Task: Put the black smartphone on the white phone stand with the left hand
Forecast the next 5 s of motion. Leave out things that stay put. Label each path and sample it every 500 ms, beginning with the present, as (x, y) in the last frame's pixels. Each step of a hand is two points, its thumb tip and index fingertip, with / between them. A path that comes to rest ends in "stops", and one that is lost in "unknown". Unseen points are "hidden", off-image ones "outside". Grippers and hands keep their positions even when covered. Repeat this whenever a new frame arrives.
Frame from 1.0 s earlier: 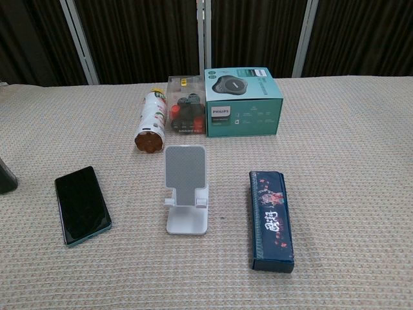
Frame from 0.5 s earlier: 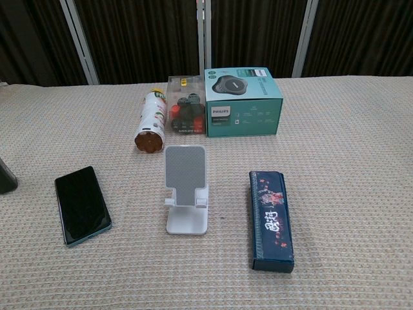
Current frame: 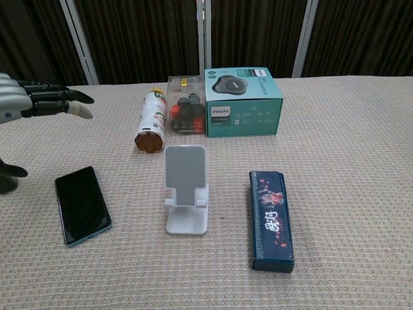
black smartphone: (83, 205) (83, 205) (83, 205) (83, 205) (82, 204) (95, 154) (133, 121) (167, 118) (184, 130) (185, 137) (187, 146)
five-fingered robot hand: (27, 174)/(92, 117) (44, 214)/(105, 185) (52, 218)/(111, 192) (54, 221)/(110, 196) (61, 219)/(107, 195) (76, 174)/(120, 147) (112, 134)/(163, 127) (143, 131)/(198, 136) (158, 145)/(212, 155) (160, 153)/(212, 161) (163, 164)/(214, 172)

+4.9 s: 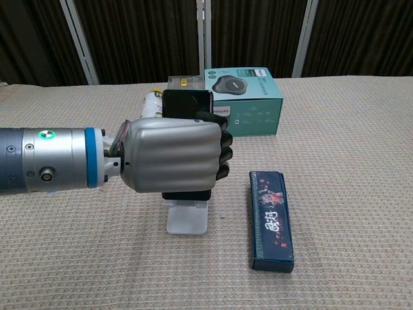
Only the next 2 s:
five-fingered robot hand: (163, 163)/(215, 170) (161, 168)/(212, 176) (157, 173)/(239, 181) (146, 135)/(239, 126) outside

